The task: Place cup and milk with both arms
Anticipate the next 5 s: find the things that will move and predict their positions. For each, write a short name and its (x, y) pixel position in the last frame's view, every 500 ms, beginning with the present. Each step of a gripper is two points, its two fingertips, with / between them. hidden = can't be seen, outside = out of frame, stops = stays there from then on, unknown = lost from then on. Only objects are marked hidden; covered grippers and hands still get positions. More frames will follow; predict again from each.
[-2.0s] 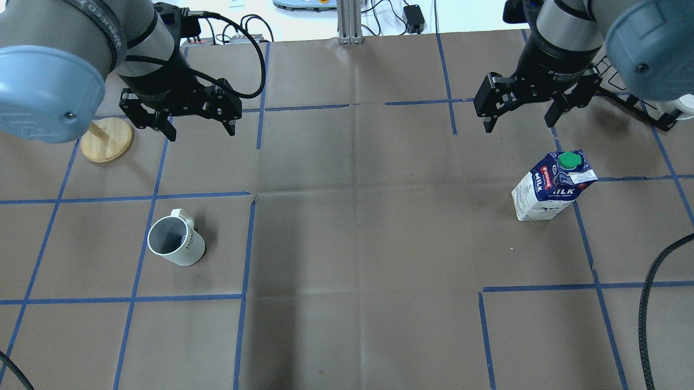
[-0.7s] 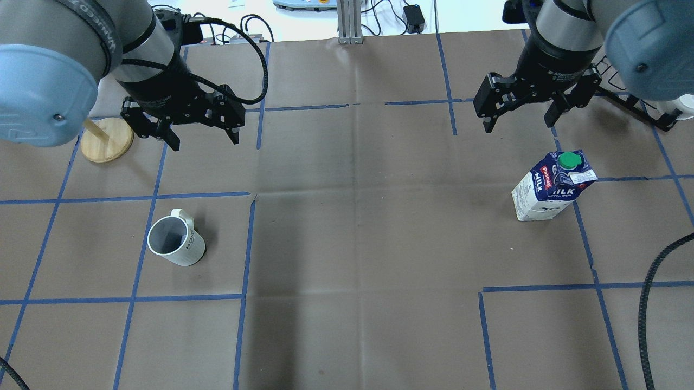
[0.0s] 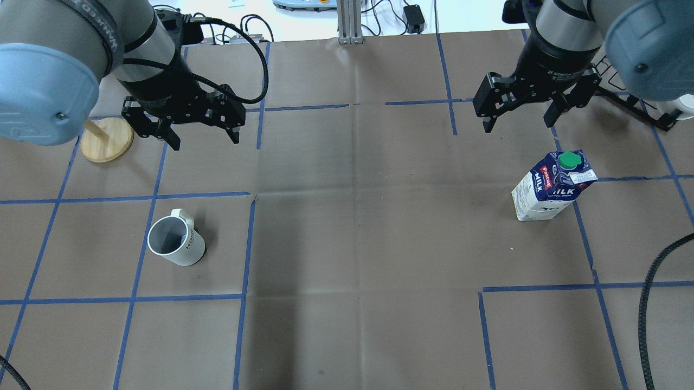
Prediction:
white mug: (177, 238) (177, 238) (177, 238) (177, 238) (177, 238) (177, 238) (177, 238) (178, 241) (186, 220) (219, 187) (277, 140)
robot's left gripper: (182, 146)/(235, 140) (184, 159)/(236, 153) (162, 193)/(210, 182) (148, 212)/(193, 205) (125, 227)/(168, 223) (129, 235)/(170, 233) (136, 243)/(172, 242) (156, 245)/(162, 245) (164, 224)/(166, 224) (215, 175)/(217, 175) (267, 133)/(269, 133)

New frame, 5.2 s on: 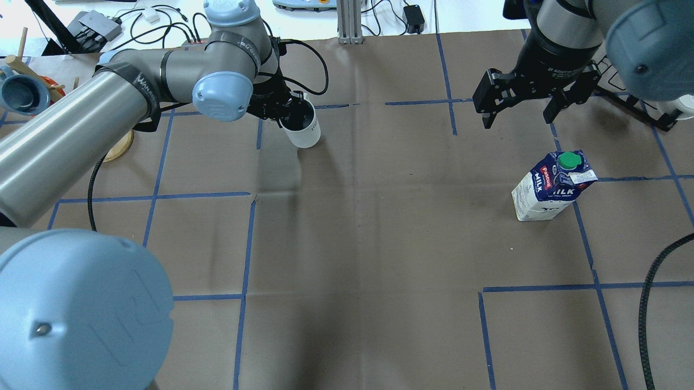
white mug: (300, 121) (321, 117) (337, 115) stops
robot's left gripper: (281, 124)/(283, 124) (312, 113)/(314, 113) (319, 115)/(321, 114) (317, 115)/(319, 115) (304, 113)/(327, 111) (272, 89)/(313, 87) (204, 59)/(254, 58) (175, 68)/(228, 68) (167, 95)/(224, 95) (175, 132)/(229, 132) (172, 137)/(227, 136)
robot's right gripper: (488, 123)/(544, 119) (487, 123)/(543, 119) (487, 123)/(543, 119) (488, 123)/(544, 119) (498, 120)/(554, 116) (555, 112)/(611, 108) (582, 128)/(636, 125) (565, 149)/(616, 148) (555, 160)/(604, 158) (549, 168)/(596, 166) (546, 167)/(590, 166)

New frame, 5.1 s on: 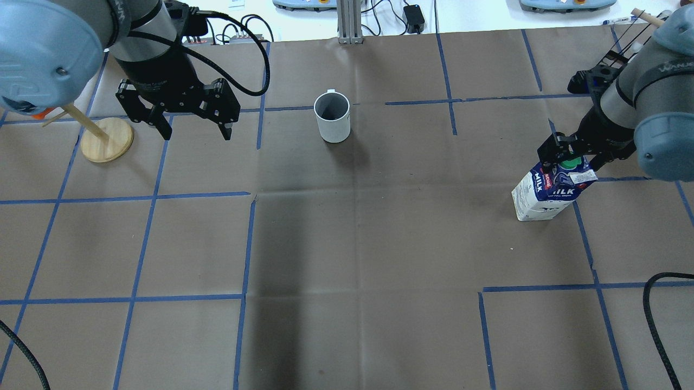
blue and white milk carton: (552, 187) (554, 182) (558, 157) (556, 130) (474, 106) (395, 96) (376, 99) (371, 97) (371, 90) stops
robot's left gripper: (172, 137)/(227, 137) (175, 138)/(229, 137) (177, 138)/(230, 136) (177, 138)/(231, 136) (178, 140)/(232, 138) (178, 140)/(231, 138) (175, 139)/(230, 136) (188, 166)/(242, 163) (178, 201)/(234, 198) (162, 218)/(220, 214) (148, 212)/(207, 209)
robot's right gripper: (545, 167)/(589, 165) (551, 163)/(579, 162) (557, 139)/(584, 138) (552, 102)/(581, 99) (455, 70)/(482, 67) (386, 73)/(411, 71) (364, 79)/(387, 79) (357, 74)/(391, 74) (372, 58)/(418, 56) (423, 61)/(474, 56) (478, 110)/(534, 107)

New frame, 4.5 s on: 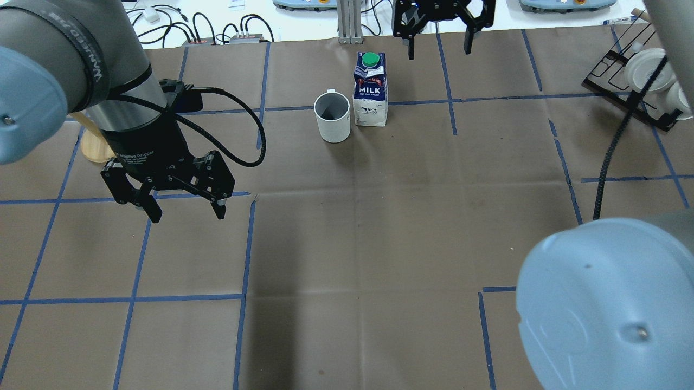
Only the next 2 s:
robot's left gripper: (162, 218)/(220, 214) (148, 212)/(207, 209) (149, 196)/(208, 194) (146, 195)/(206, 192) (143, 200)/(203, 196)
robot's right gripper: (422, 61)/(474, 56) (477, 109)/(533, 106) (494, 139)/(552, 140) (494, 121)/(554, 124) (494, 122)/(553, 124)

